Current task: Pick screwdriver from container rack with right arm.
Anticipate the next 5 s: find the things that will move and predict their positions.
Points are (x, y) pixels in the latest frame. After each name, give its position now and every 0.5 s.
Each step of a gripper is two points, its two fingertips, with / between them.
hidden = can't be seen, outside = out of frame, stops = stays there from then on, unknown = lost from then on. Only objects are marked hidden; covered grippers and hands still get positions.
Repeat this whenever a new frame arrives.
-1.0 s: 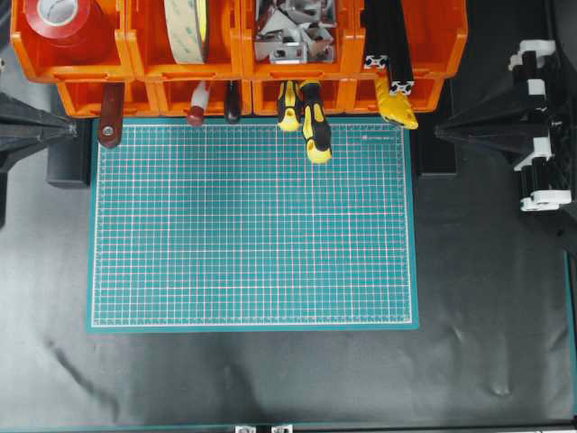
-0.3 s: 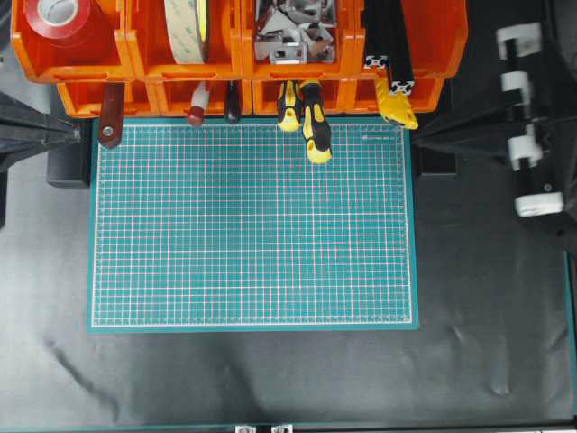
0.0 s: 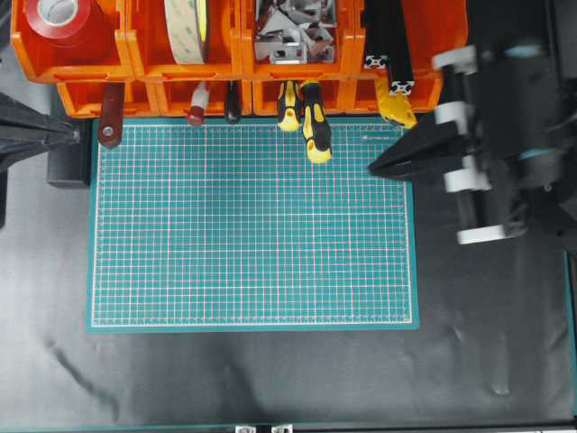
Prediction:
large yellow-black screwdriver: (312, 95) (312, 95) (312, 95) (312, 95) (312, 95) (312, 95) (313, 93) (328, 109) (347, 130) (364, 159) (381, 217)
robot's left gripper: (84, 130)/(83, 138) (84, 130)/(83, 138) (79, 129)/(78, 136) (74, 127)/(73, 135) (73, 128)/(72, 136) (70, 127)/(70, 134) (68, 124)/(67, 132) stops
robot's right gripper: (374, 174)/(373, 163) (338, 166)/(337, 156) (358, 174)/(358, 166) (354, 193)/(352, 142) (324, 176)/(321, 134) (314, 151)/(312, 110) (318, 139)/(319, 116) (328, 135)/(331, 112) (352, 168)/(354, 146) (387, 206)/(393, 187) (412, 267)/(420, 253)

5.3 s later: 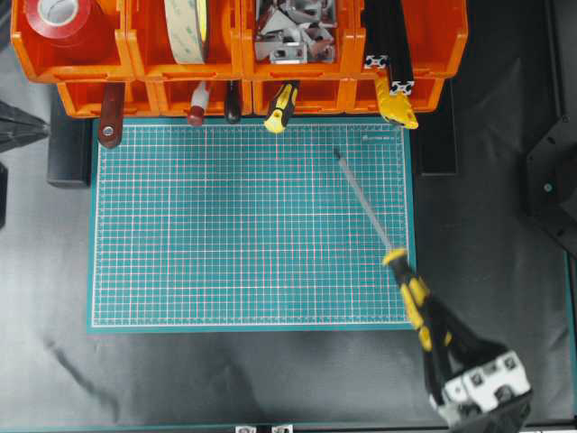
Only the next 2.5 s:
large yellow-black screwdriver: (390, 253) (342, 242) (295, 232) (258, 224) (269, 225) (279, 226)
robot's left gripper: (50, 123)/(49, 131) (40, 122)/(39, 129) (35, 119)/(34, 126) (27, 119)/(26, 127) (24, 116)/(23, 123) (21, 116)/(20, 124)
robot's right gripper: (419, 318)/(425, 307) (354, 325)/(349, 312) (294, 275)/(284, 256) (281, 265)/(271, 245) (278, 267)/(267, 245) (290, 297)/(270, 250)

